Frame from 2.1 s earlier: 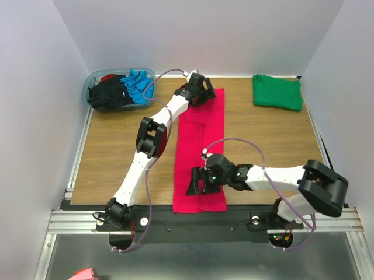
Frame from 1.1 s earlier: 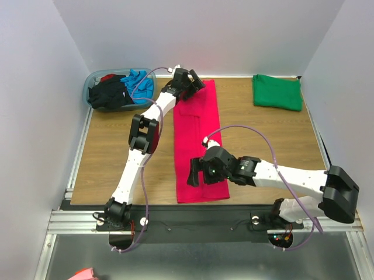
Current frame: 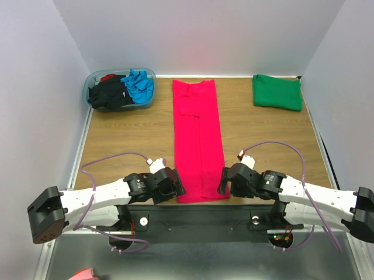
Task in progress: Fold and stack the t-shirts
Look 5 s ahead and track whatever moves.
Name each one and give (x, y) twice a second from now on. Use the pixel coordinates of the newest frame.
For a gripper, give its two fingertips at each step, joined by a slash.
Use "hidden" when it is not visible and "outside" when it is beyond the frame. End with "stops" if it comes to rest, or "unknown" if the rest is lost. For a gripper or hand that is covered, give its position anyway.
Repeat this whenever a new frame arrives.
pink-red t-shirt: (199, 143) (199, 143) (199, 142) (198, 134) (198, 125) (197, 120) (197, 118) (197, 118) (197, 118) (197, 118) (198, 123)
robot's left gripper: (168, 198)/(185, 191) (182, 197)/(182, 197) (182, 197)/(182, 197) (183, 168)/(183, 168) (182, 143)/(182, 143) (180, 130)/(180, 130) (178, 125)/(180, 124) (171, 122)/(187, 115) (168, 150)/(184, 143) (177, 153)/(180, 152) (180, 157)/(180, 157)
robot's right gripper: (218, 190)/(237, 192) (223, 191)/(234, 193) (226, 193)/(226, 193) (218, 169)/(218, 169) (220, 136)/(220, 136) (219, 120)/(219, 120) (216, 120)/(217, 120) (210, 117)/(225, 121) (216, 141)/(233, 146) (217, 148)/(225, 150) (223, 155)/(224, 155)

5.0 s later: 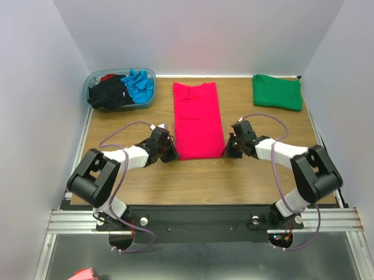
pink-red t-shirt: (198, 123) (200, 146) (198, 132) (200, 128) (199, 126) (198, 125) (197, 125) (195, 125) (195, 124) (220, 111) (248, 94)
robot's left gripper: (180, 157)/(180, 157) (188, 175)/(188, 175) (182, 146)/(182, 146) (175, 123)/(175, 123) (172, 116)/(172, 116) (158, 120)/(171, 112) (155, 143)/(169, 134) (150, 163)/(164, 154) (144, 162)/(158, 152) (141, 165)/(155, 154) (140, 160)/(155, 150)
robot's right gripper: (223, 155)/(224, 155) (233, 169)/(233, 169) (230, 130)/(230, 130) (222, 104)/(223, 104) (215, 98)/(215, 99) (208, 97)/(224, 100) (211, 114)/(224, 111) (208, 118)/(217, 115) (212, 114)/(212, 114) (239, 99)/(239, 99) (263, 75)/(263, 75)

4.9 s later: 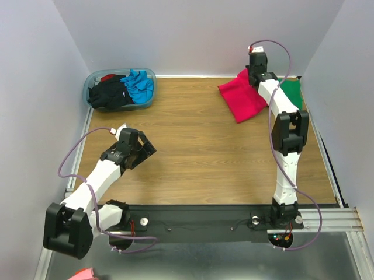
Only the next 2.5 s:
pink-red t-shirt: (244, 96) (264, 85) (277, 85) (279, 91) stops
robot's left gripper: (140, 161)/(155, 150) (141, 159)/(156, 149) (141, 159)/(156, 149) (141, 160)/(156, 149) (140, 156)/(155, 146) (136, 153)/(151, 142)
robot's right gripper: (259, 78)/(259, 78) (281, 66)/(281, 66) (300, 72)/(300, 72) (301, 87)/(312, 93) (286, 75)/(304, 82) (264, 130)/(281, 139)

